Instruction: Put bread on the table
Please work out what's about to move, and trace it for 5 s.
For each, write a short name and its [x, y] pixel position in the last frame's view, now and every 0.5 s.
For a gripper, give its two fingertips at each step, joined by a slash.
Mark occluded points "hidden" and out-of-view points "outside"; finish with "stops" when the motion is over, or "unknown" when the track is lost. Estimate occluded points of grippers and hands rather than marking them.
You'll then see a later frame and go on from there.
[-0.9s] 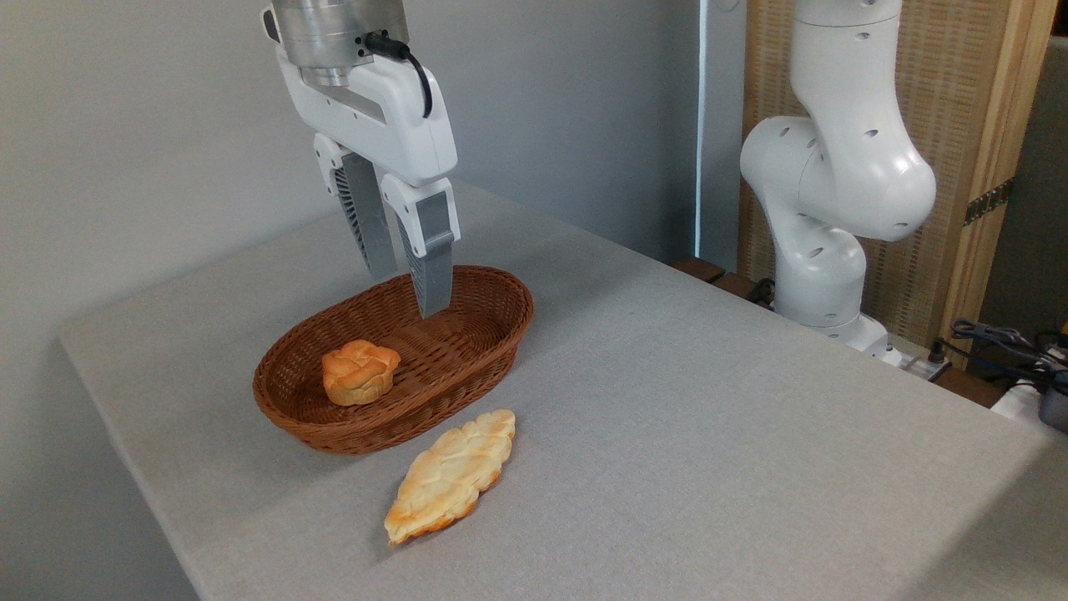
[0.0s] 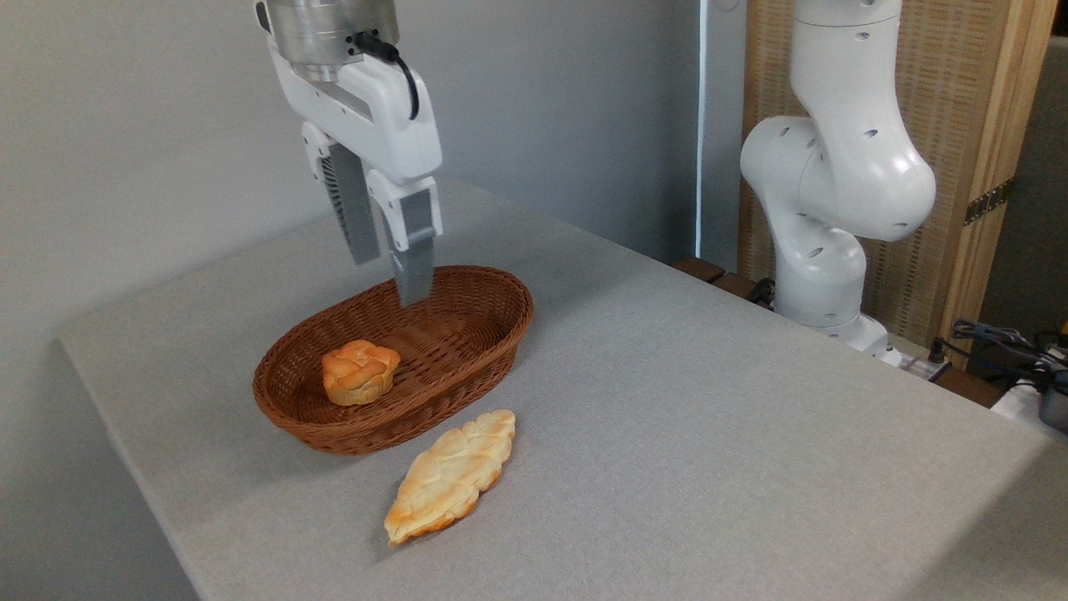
orange muffin: [360, 372] [360, 372] [360, 372] [360, 372] [360, 372] [360, 372] [358, 372] [365, 357] [432, 352] [560, 388] [590, 408]
gripper: [414, 302]/[365, 259] [371, 333]/[338, 289] [358, 361]/[339, 318] [361, 384]/[352, 342] [359, 393]/[354, 358] [358, 390]/[355, 370] [355, 384]/[353, 373] [363, 364]/[360, 357] [430, 359]/[426, 352] [557, 398]/[552, 388] [577, 411]/[569, 388]

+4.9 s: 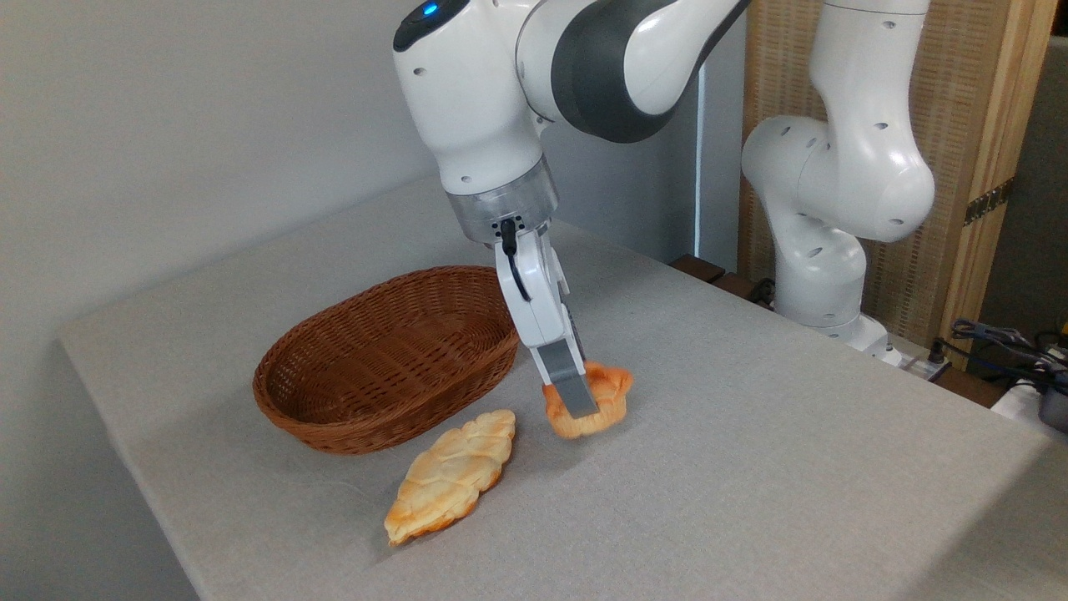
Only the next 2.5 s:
orange muffin: [586, 399] [609, 446] stops
gripper: [584, 414]/[577, 397] [549, 401]/[536, 352] [481, 345]/[441, 302] [436, 311]/[381, 271] stops

